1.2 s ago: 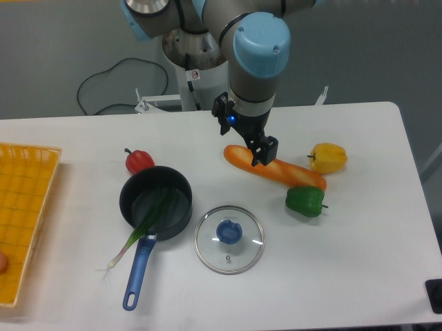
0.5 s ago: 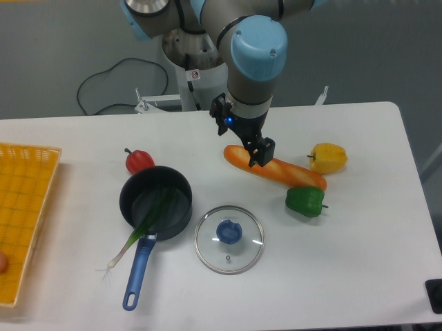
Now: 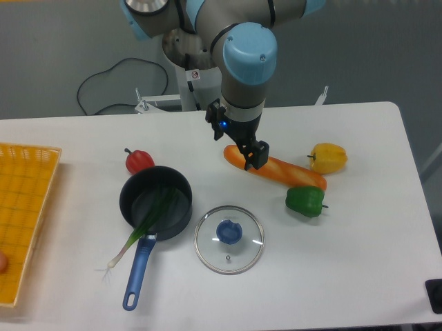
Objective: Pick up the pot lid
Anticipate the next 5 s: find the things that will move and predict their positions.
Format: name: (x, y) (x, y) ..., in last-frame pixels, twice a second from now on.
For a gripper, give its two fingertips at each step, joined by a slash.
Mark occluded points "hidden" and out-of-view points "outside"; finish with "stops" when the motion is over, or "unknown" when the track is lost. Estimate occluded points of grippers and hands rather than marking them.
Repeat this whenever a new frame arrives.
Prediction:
gripper: (248, 167)/(220, 140) (244, 170)/(215, 143) (252, 193)/(218, 171) (262, 216)/(226, 198) (267, 234)/(232, 218) (263, 245)/(228, 230) (261, 243)/(226, 230) (256, 244)/(221, 230) (249, 245)/(214, 231) (247, 241)/(213, 227) (247, 240)/(213, 227)

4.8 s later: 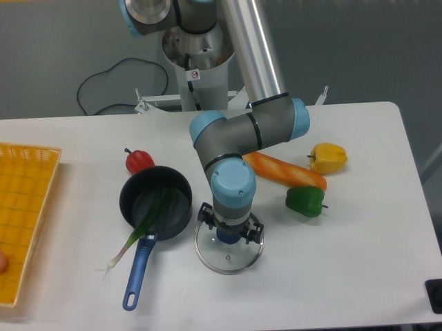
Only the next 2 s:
glass pot lid with blue knob: (229, 239) (230, 240) (231, 242) (236, 237) (242, 217)
gripper: (247, 240)/(213, 227) (240, 239)/(220, 232) (239, 240)/(224, 234) (244, 236)/(229, 229) (249, 216)/(234, 206)

